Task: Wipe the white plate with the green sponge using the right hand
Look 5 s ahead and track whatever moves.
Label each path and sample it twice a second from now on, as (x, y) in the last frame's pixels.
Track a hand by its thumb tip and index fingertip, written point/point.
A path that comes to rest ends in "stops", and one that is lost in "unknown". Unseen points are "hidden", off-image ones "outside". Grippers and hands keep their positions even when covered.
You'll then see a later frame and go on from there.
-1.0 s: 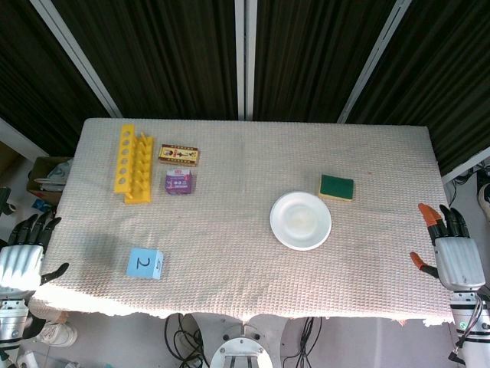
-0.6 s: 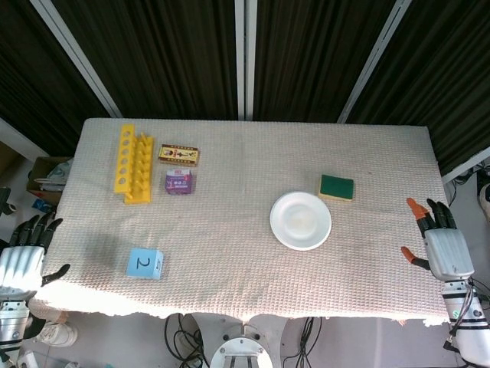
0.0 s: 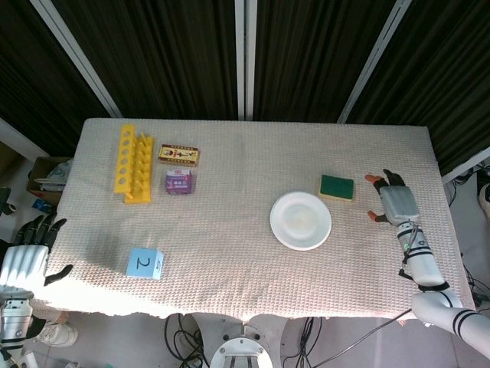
green and yellow sponge: (336, 188) (336, 188) (335, 189) (338, 189) (335, 187) (302, 218) (305, 224) (315, 224) (307, 226) (288, 221) (312, 222)
right robot hand: (368, 212)/(366, 177) (341, 200)/(338, 176) (338, 201)/(336, 178) (343, 199)/(340, 177) (342, 196)/(337, 176) (312, 222)/(301, 205) (316, 228)/(303, 212) (326, 229)/(313, 212) (306, 229)/(292, 213) (294, 223)/(280, 207) (318, 225)/(305, 209)

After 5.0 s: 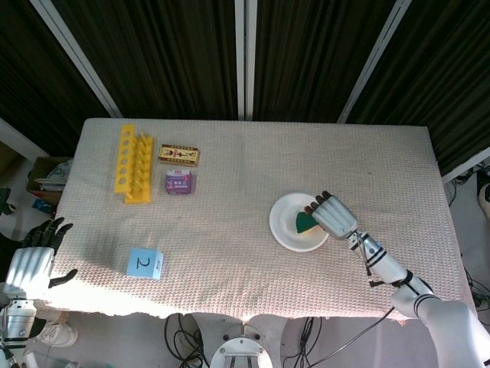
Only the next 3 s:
green and yellow sponge: (312, 222) (291, 222) (302, 201) (314, 183) (316, 184) (321, 187) (321, 187)
right robot hand: (318, 225)/(305, 209) (297, 224)/(284, 207) (312, 206)/(300, 186) (324, 192)/(315, 167) (333, 195)/(327, 152) (371, 214)/(372, 174) (408, 238)/(412, 201)

